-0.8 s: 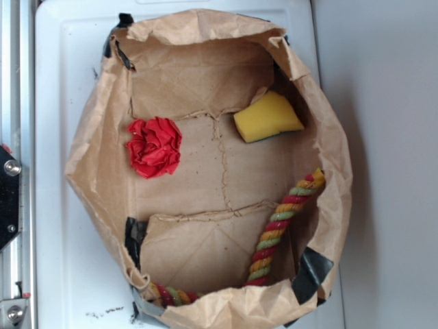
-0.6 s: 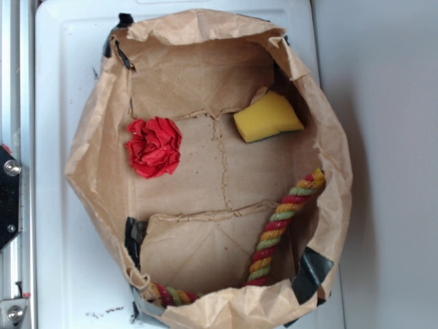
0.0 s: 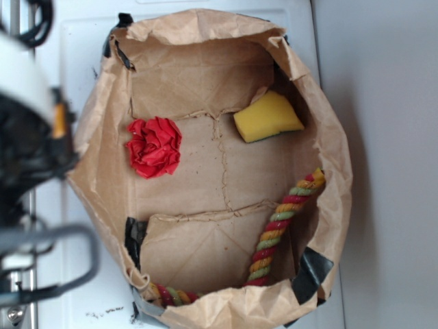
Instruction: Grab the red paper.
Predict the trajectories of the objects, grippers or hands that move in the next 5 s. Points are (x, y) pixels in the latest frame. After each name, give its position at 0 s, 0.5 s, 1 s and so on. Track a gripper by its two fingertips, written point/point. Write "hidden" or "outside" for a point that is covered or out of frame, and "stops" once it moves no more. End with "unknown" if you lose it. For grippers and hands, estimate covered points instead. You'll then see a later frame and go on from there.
robot's right gripper: (47, 103)/(52, 206) (143, 78)/(150, 165) (185, 82)/(192, 158) (191, 92)/(195, 161) (190, 100)/(192, 164) (189, 102)/(190, 163) (189, 102)/(190, 163) (195, 109)/(196, 169) (202, 122)/(201, 180) (207, 138)/(203, 192) (199, 143)/(196, 183)

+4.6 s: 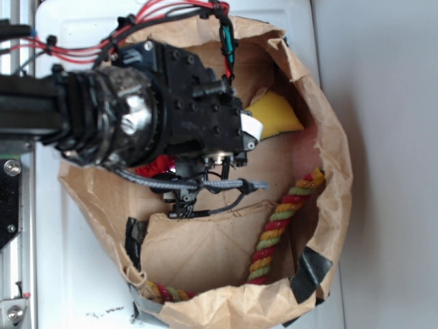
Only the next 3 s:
crumpled red paper: (155, 148) (147, 149) (139, 150) (139, 144) (151, 132) (177, 150) (181, 155)
robot's right gripper: (207, 140)/(204, 190) (193, 142)/(191, 182) (192, 135)/(191, 177) (198, 129)/(200, 176) (218, 115)/(220, 166) (244, 122)/(246, 176) (245, 124)/(248, 179)

